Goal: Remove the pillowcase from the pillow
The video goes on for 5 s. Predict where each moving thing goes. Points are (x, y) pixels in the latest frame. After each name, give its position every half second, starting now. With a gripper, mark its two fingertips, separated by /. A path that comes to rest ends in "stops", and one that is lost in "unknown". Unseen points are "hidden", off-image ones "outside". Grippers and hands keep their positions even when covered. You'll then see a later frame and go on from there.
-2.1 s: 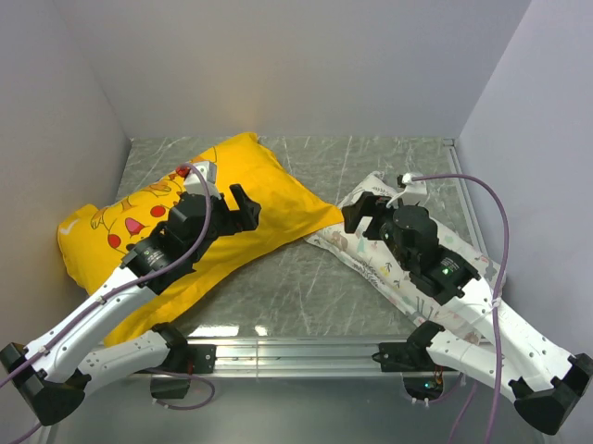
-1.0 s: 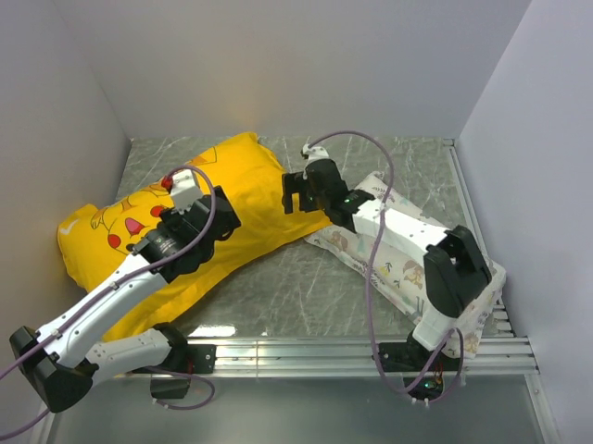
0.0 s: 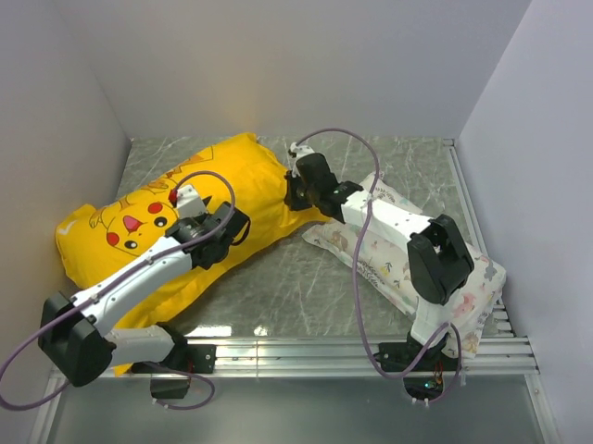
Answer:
yellow cartoon pillowcase: (185, 232) (196, 235) (199, 235) (199, 235) (197, 231) (199, 231) (224, 206) (204, 179) (197, 177) (213, 181) (217, 184)
robot's left gripper: (201, 236)/(201, 236) (183, 187)/(183, 187) (196, 166)/(205, 163) (213, 212)/(248, 211) (225, 243)/(259, 247) (231, 228)/(231, 228) (239, 163)/(239, 163) (185, 134)/(185, 134) (194, 154)/(194, 154) (229, 158)/(230, 157) (197, 147)/(223, 135)
robot's right gripper: (285, 202)/(285, 202) (287, 164)/(287, 164) (279, 159)/(279, 159) (280, 146)/(280, 146) (282, 147)/(282, 147) (287, 152)/(287, 152) (278, 140)/(303, 136) (271, 157)/(301, 149) (215, 244)/(239, 225) (228, 230)/(234, 227) (244, 217)/(246, 216)

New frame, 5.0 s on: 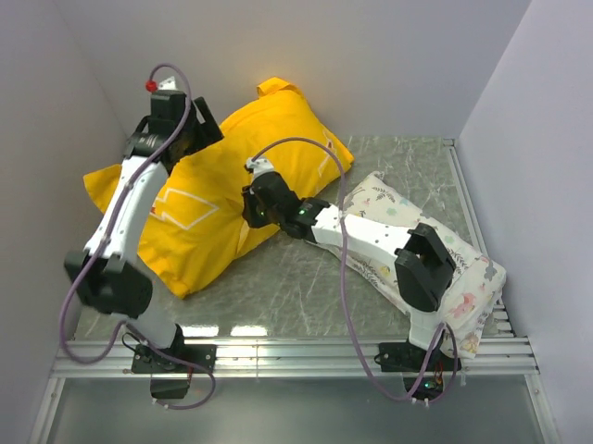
yellow cartoon pillowcase: (217, 184) (227, 186) (227, 186) (233, 187) (239, 188) (243, 189) stops
white pillow: hidden hidden (231, 187) (235, 187) (240, 188) (243, 189) stops
robot's left gripper: (195, 146)/(221, 133) (207, 205)/(234, 194) (219, 209)/(221, 208) (199, 210)/(199, 210) (194, 228)/(194, 228) (193, 226)/(193, 226) (193, 226)/(193, 226) (193, 227)/(193, 227) (200, 226)/(200, 226) (197, 216)/(221, 203) (205, 233)/(226, 213)
robot's right gripper: (244, 215)/(247, 214) (247, 203)/(247, 203) (251, 202)/(251, 202) (279, 190)/(279, 190) (286, 190)/(287, 190) (245, 195)/(259, 189) (210, 219)/(222, 211) (220, 219)/(246, 207) (229, 209)/(235, 207) (226, 204)/(226, 204) (224, 202)/(224, 202)

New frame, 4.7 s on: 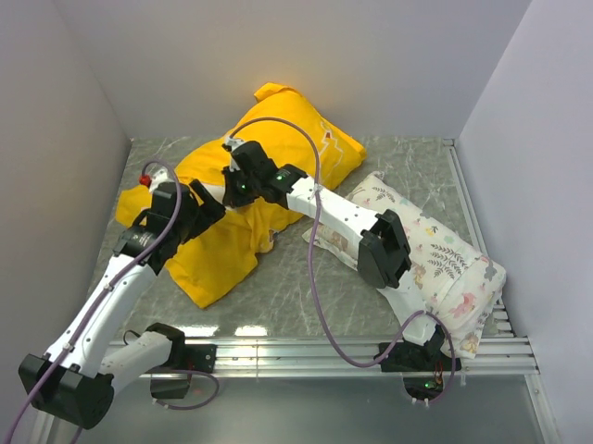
yellow cartoon pillowcase: (245, 189) (246, 188) (248, 187) (249, 188) (249, 190) (249, 191) (251, 189) (254, 183) (257, 178) (256, 173) (256, 172)
white pillow: (245, 187) (247, 187) (249, 187) (250, 188) (250, 190) (250, 191) (251, 189) (254, 184) (257, 179) (257, 173) (256, 170)
robot's left gripper: (199, 224)/(223, 207) (214, 230)/(218, 227) (212, 243)/(212, 243) (222, 253)/(222, 253) (218, 254)/(218, 254) (217, 256)/(217, 256) (216, 255)/(216, 255) (221, 247)/(221, 247) (225, 243)/(225, 243) (230, 229)/(230, 229) (224, 222)/(233, 217)
robot's right gripper: (225, 203)/(225, 203) (225, 201)/(225, 201) (241, 187)/(241, 187) (249, 197)/(249, 197) (239, 191)/(264, 181) (222, 245)/(241, 227) (225, 230)/(225, 230) (244, 202)/(244, 202) (247, 196)/(247, 196) (253, 184)/(253, 184) (245, 177)/(245, 177)

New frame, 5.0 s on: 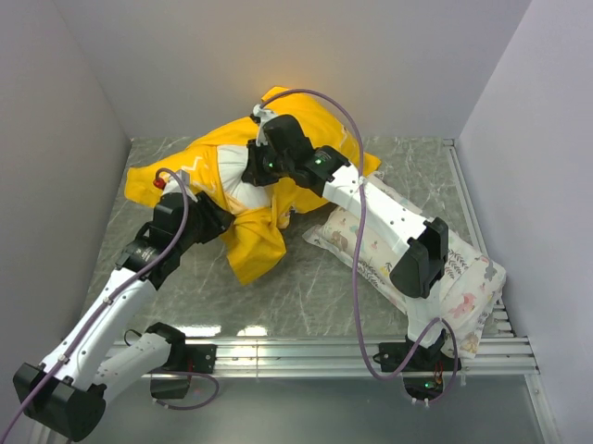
yellow cartoon pillowcase: (256, 172) (255, 173) (266, 183) (271, 192) (271, 198) (272, 199) (273, 199) (266, 193) (269, 192) stops
white pillow: (256, 170) (255, 170) (265, 182) (269, 191) (270, 198) (271, 199) (272, 197) (267, 195) stops
robot's left gripper: (223, 221)/(233, 216) (222, 215)/(241, 207) (242, 231)/(245, 230) (251, 259)/(251, 259) (263, 285)/(263, 285) (265, 288)/(265, 288) (268, 290)/(268, 290) (244, 258)/(244, 258) (212, 252)/(224, 241) (202, 246)/(222, 233) (180, 222)/(180, 222)
robot's right gripper: (244, 177)/(245, 177) (238, 177)/(238, 177) (236, 189)/(237, 189) (243, 212)/(243, 212) (250, 212)/(250, 212) (252, 212)/(252, 212) (257, 203)/(258, 203) (261, 201)/(261, 201) (249, 223)/(249, 223) (247, 221)/(247, 221) (252, 214)/(252, 214)

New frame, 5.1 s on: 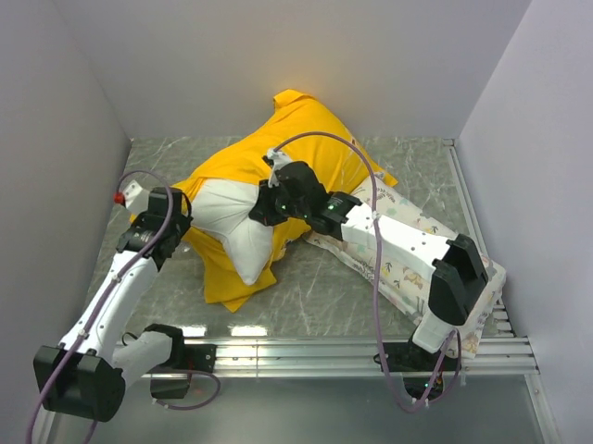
yellow cartoon pillowcase: (271, 188) (268, 184) (261, 181) (274, 187) (257, 184) (259, 189) (259, 189) (261, 188) (263, 186) (275, 179) (279, 180)
white pillow: (262, 195) (259, 199) (251, 201) (252, 199) (222, 185) (223, 193) (221, 198) (221, 199) (220, 195) (222, 189) (228, 196)
robot's left gripper: (179, 221)/(179, 221) (165, 226)/(165, 226) (161, 223)/(162, 223) (115, 179)/(134, 153) (155, 218)/(178, 194) (179, 226)/(184, 218) (174, 228)/(174, 228) (171, 234)/(171, 234) (169, 231)/(169, 231) (165, 220)/(165, 220) (155, 227)/(169, 214)
robot's right gripper: (253, 214)/(253, 214) (273, 230)/(273, 230) (282, 231)/(282, 231) (258, 217)/(258, 217) (201, 184)/(201, 184) (192, 202)/(193, 202) (196, 202)/(208, 200) (236, 160)/(258, 155) (277, 173)/(277, 173) (316, 155)/(316, 155) (315, 166)/(315, 166)

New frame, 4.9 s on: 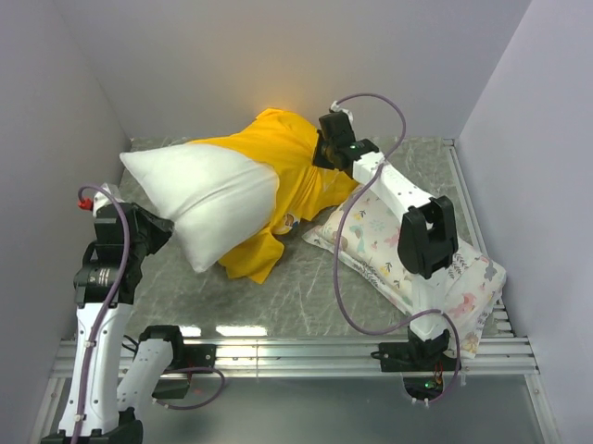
yellow cartoon pillowcase: (281, 179) (271, 182) (271, 182) (274, 183) (276, 182) (284, 192) (279, 196) (267, 192) (267, 189) (270, 188) (276, 179)
white pillow: (225, 191) (238, 214) (238, 215) (242, 219) (244, 221) (240, 222) (226, 218) (212, 214) (211, 212) (212, 212) (224, 207)
robot's left gripper: (165, 225)/(169, 221) (165, 213)/(190, 196) (212, 220)/(212, 220) (220, 228)/(220, 228) (218, 228)/(218, 228) (204, 230)/(204, 230) (183, 218)/(183, 218) (158, 211)/(158, 211) (172, 209)/(172, 209) stops
robot's right gripper: (318, 162)/(318, 162) (308, 172)/(308, 172) (306, 175)/(306, 175) (263, 148)/(290, 141) (255, 157)/(266, 151) (305, 136)/(305, 136) (296, 146)/(300, 146) (282, 174)/(308, 168) (279, 260)/(303, 251) (259, 241)/(281, 235) (298, 211)/(298, 211)

